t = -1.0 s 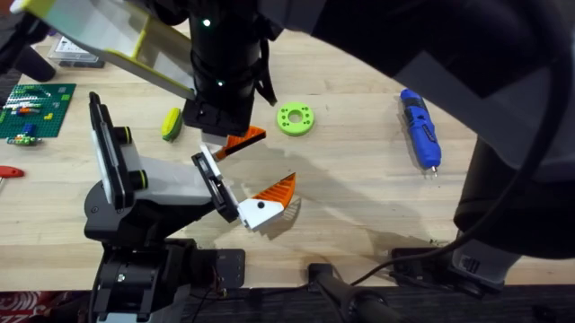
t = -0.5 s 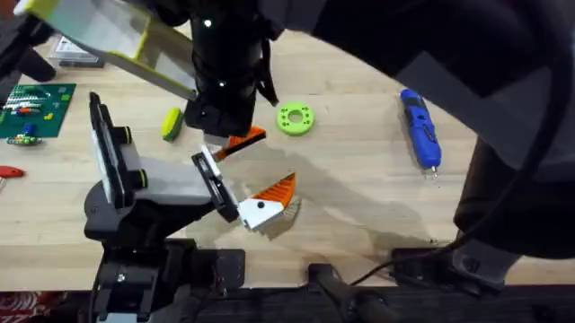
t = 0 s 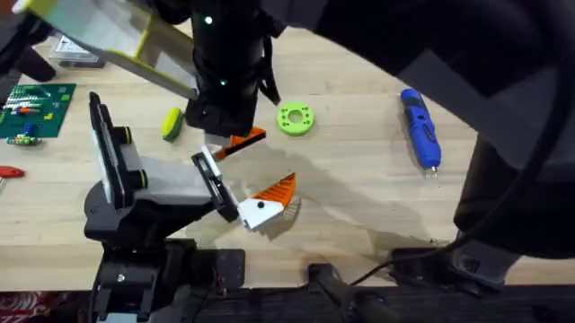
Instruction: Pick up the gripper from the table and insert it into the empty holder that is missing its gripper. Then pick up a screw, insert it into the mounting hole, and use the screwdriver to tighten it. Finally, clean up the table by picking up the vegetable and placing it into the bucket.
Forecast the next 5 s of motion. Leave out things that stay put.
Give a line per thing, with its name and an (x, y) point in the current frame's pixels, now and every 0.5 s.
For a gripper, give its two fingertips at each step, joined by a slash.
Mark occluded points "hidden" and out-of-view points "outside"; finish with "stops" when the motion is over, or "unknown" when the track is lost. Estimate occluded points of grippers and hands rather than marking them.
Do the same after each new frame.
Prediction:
right gripper: (217, 144)/(211, 132) (214, 140)/(208, 128) (213, 140)/(208, 128) (214, 141)/(208, 129) (214, 141)/(208, 129) (214, 143)/(208, 131) (214, 147)/(209, 135) (215, 149)/(209, 136) (215, 151)/(208, 137) (215, 160)/(203, 137) (215, 169)/(199, 138)

